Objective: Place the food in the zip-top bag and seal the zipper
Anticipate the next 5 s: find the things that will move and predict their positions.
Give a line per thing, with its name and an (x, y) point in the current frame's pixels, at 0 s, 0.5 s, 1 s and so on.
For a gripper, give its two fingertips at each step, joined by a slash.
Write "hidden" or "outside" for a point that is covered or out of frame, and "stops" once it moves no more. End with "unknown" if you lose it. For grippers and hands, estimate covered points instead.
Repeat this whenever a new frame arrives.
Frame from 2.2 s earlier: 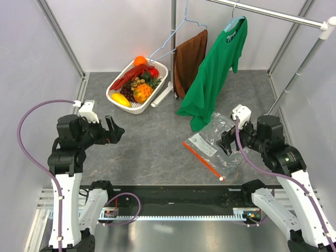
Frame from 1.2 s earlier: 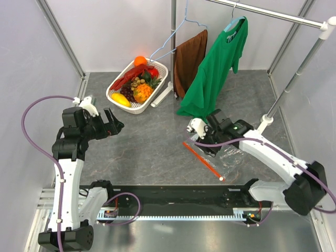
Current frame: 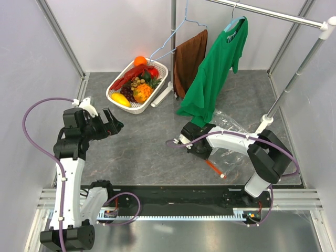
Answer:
clear zip-top bag with orange zipper: (218, 143) (213, 140) (192, 133) (182, 135) (183, 134) (183, 132) (183, 131) (183, 130) (184, 129) stops
left gripper: (123, 125)/(108, 108) (134, 128)/(115, 111) (156, 136)/(139, 120) (165, 131)/(161, 128) (162, 120)/(158, 115) (159, 109)/(155, 102) (156, 98)/(152, 90) (153, 87)/(149, 77) (150, 76)/(146, 64) (147, 64)/(143, 51) (145, 59)/(141, 44)
right gripper: (205, 159)/(201, 156) (197, 143)/(195, 140) (177, 133)/(176, 131) (170, 134)/(169, 132) (174, 133)/(173, 131) (178, 133)/(177, 130) (181, 132)/(180, 130) (185, 132)/(184, 129) (189, 131)/(188, 129) (192, 131)/(191, 128) (195, 130)/(194, 127)

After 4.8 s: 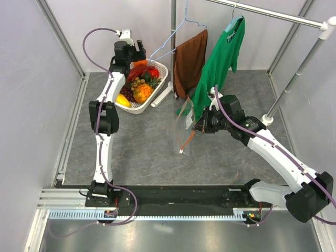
left gripper: (145, 57)/(141, 43) (145, 63)/(141, 49) (144, 66)/(141, 52) (143, 66)/(138, 52) (145, 65)/(140, 51) (147, 65)/(142, 51) (147, 65)/(143, 51) (146, 66)/(142, 51) (144, 64)/(140, 50) (144, 62)/(139, 48) (146, 58)/(141, 44)

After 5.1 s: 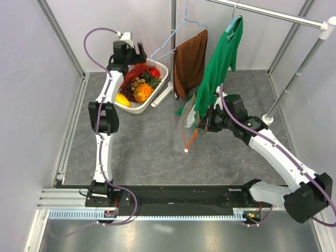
clear zip-top bag with orange zipper: (186, 125) (185, 124) (185, 123) (185, 122) (186, 122) (186, 122) (185, 126) (182, 132) (180, 137) stops
orange: (140, 61) (140, 60) (140, 60) (140, 61) (142, 60) (134, 64) (128, 91) (141, 112) (156, 120) (169, 132) (184, 156)
left gripper: (146, 58)/(141, 44) (146, 64)/(143, 50) (147, 65)/(144, 51) (146, 67)/(144, 53) (147, 67)/(146, 52) (141, 70)/(137, 56) (132, 95)/(122, 81) (145, 118)/(134, 105) (160, 125)/(152, 109) (168, 128)/(161, 111) (158, 121)/(150, 105)
right gripper: (198, 128)/(197, 125) (197, 125)/(196, 123) (198, 124)/(197, 122) (198, 124)/(197, 122) (199, 124)/(198, 122) (198, 125)/(197, 122) (191, 128)/(190, 126) (182, 133)/(181, 131) (178, 133)/(177, 131) (177, 134)/(176, 132) (181, 134)/(181, 132)

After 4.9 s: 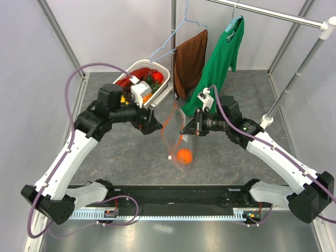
toy pineapple: (144, 93) (144, 93) (144, 93) (144, 93) (146, 93) (147, 92) (147, 91) (147, 90) (143, 89) (144, 90) (151, 96)
left gripper: (162, 127)/(153, 111) (145, 103)/(139, 85) (146, 97)/(141, 80) (147, 94)/(142, 77) (148, 93)/(143, 76) (148, 93)/(143, 76) (146, 93)/(140, 77) (144, 92)/(137, 75) (141, 91)/(132, 74) (141, 93)/(132, 75) (147, 99)/(139, 82)
right gripper: (181, 134)/(180, 132) (184, 133)/(184, 131) (185, 135)/(184, 132) (186, 135)/(185, 133) (186, 135)/(185, 133) (186, 135)/(185, 133) (186, 135)/(185, 133) (186, 134)/(185, 132) (185, 134)/(184, 132) (186, 135)/(185, 133) (189, 135)/(188, 133)

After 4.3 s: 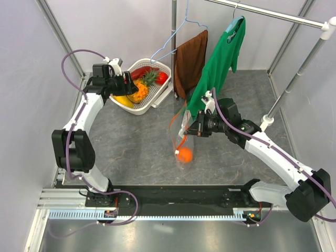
clear zip-top bag with orange zipper: (182, 136) (183, 137) (184, 138) (185, 139) (186, 141) (187, 142) stops
toy pineapple: (140, 88) (148, 94) (156, 100) (164, 106) (171, 112) (179, 118) (187, 124) (190, 127) (188, 128) (187, 128) (186, 128)
left gripper: (138, 90)/(129, 72) (144, 96)/(136, 79) (150, 102)/(143, 86) (156, 108)/(150, 92) (162, 114)/(156, 99) (169, 120)/(163, 106) (175, 126)/(170, 112) (178, 130)/(173, 116) (178, 130)/(173, 118) (178, 131)/(173, 119) (179, 132)/(172, 120)
right gripper: (185, 134)/(184, 132) (187, 135)/(186, 133) (190, 136)/(189, 133) (193, 136)/(192, 134) (195, 137)/(194, 134) (198, 137)/(197, 135) stops

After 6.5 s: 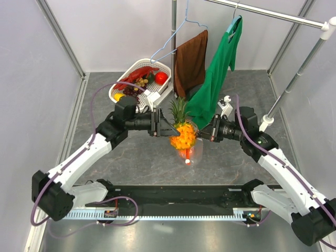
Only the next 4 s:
clear zip-top bag with orange zipper: (189, 143) (185, 139) (180, 139) (180, 141) (182, 142) (184, 143) (186, 148) (188, 150) (192, 149)
orange: (186, 151) (191, 149) (187, 150) (188, 150) (188, 151) (189, 151) (191, 159) (197, 163) (205, 164)
toy pineapple: (182, 129) (166, 120) (162, 119) (163, 124) (165, 124) (177, 124) (182, 128) (187, 137) (193, 147)
left gripper: (180, 134)/(172, 124) (165, 126)/(156, 117) (160, 124)/(153, 117) (163, 129)/(156, 122) (166, 130)/(160, 121) (177, 135)/(174, 123) (181, 136)/(177, 128) (177, 137)/(172, 127) (168, 140)/(163, 123)
right gripper: (198, 137)/(197, 134) (184, 135)/(183, 133) (177, 137)/(177, 134) (182, 135)/(181, 133) (185, 135)/(185, 132) (188, 136)/(187, 133) (190, 136)/(191, 132) (192, 136)/(194, 131) (193, 137)/(197, 132)

